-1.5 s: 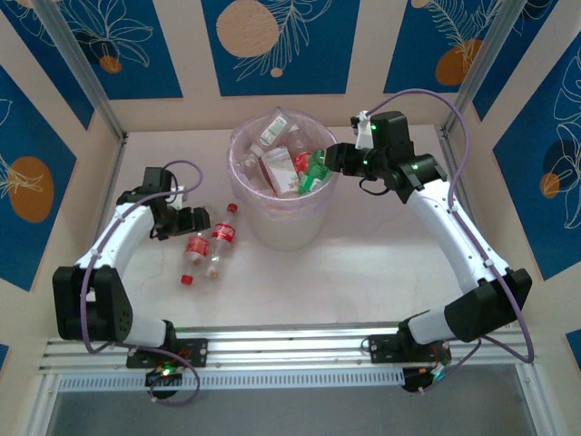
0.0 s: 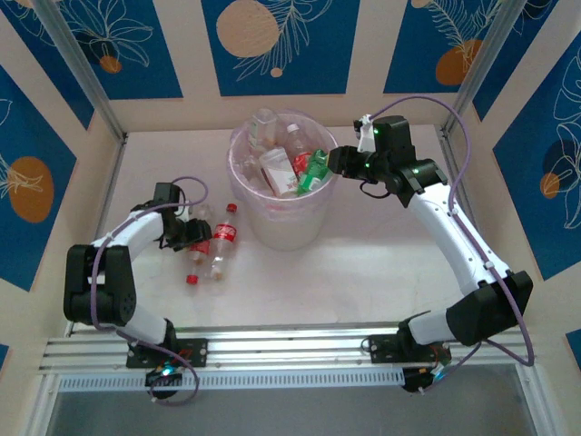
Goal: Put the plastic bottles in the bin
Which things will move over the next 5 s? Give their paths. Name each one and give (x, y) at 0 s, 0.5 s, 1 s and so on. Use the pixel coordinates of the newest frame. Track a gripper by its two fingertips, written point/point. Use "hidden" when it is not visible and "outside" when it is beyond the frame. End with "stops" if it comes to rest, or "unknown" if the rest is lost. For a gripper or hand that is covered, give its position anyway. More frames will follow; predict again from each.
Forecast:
clear bottle with red label: (199, 243) (189, 201) (197, 138) (238, 121) (290, 133) (291, 144) (298, 159) stops
robot's left gripper: (191, 244)/(207, 238) (181, 213)/(196, 208) (170, 130)/(185, 127) (251, 118)/(264, 118) (283, 134)/(296, 135) (281, 143)/(302, 145) (291, 148)/(307, 150) (290, 151)/(306, 154) (281, 135)/(303, 140) (178, 164)/(204, 162) (192, 244)/(217, 236)
robot's right gripper: (330, 160)/(340, 161) (330, 160)/(340, 161) (330, 159)/(340, 161) (329, 160)/(339, 162) (329, 161)/(339, 163) (328, 146)/(344, 148) (325, 140)/(344, 140) (324, 140)/(343, 141) (333, 143)/(350, 144) (340, 150)/(356, 151) (341, 157)/(356, 158)

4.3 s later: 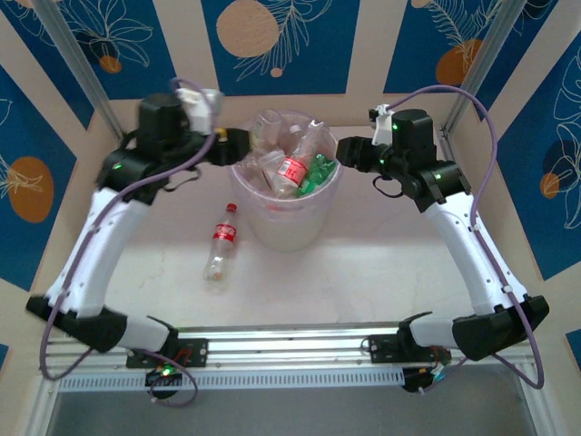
clear bottle with red label: (221, 243) (221, 243) (220, 242) (219, 241) (217, 239) (215, 236) (204, 184) (192, 132) (253, 122) (271, 130) (279, 142)
robot's left gripper: (225, 134)/(250, 137) (187, 227)/(212, 222) (198, 244)/(223, 236) (207, 244)/(227, 238) (210, 241)/(225, 236) (208, 238)/(221, 234) (186, 193)/(201, 192) (169, 140)/(185, 139) (242, 126)/(255, 128) (260, 135)/(273, 136) (265, 144)/(288, 145)
robot's right gripper: (340, 147)/(357, 148) (340, 154)/(355, 156) (340, 161)/(355, 163) (339, 164)/(352, 166) (337, 166)/(347, 168) (335, 166)/(345, 167) stops

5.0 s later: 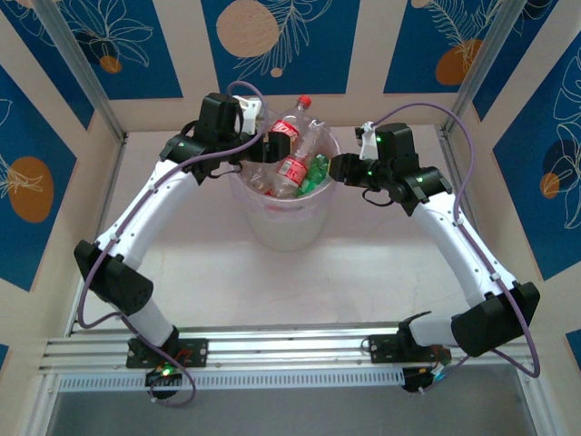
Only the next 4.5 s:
robot's left gripper: (265, 144)/(288, 145) (259, 136)/(283, 138) (267, 140)/(286, 142) (265, 142)/(285, 144) (241, 117)/(270, 122) (157, 178)/(194, 174) (147, 217)/(182, 211) (157, 208)/(190, 203) (161, 207)/(194, 205) (167, 207)/(199, 207)
robot's right gripper: (332, 167)/(342, 168) (334, 152)/(349, 153) (304, 148)/(317, 148) (296, 148)/(308, 147) (337, 130)/(354, 130) (379, 177)/(411, 185) (383, 211)/(415, 220) (378, 207)/(410, 213) (374, 205)/(406, 208) (376, 202)/(407, 205)

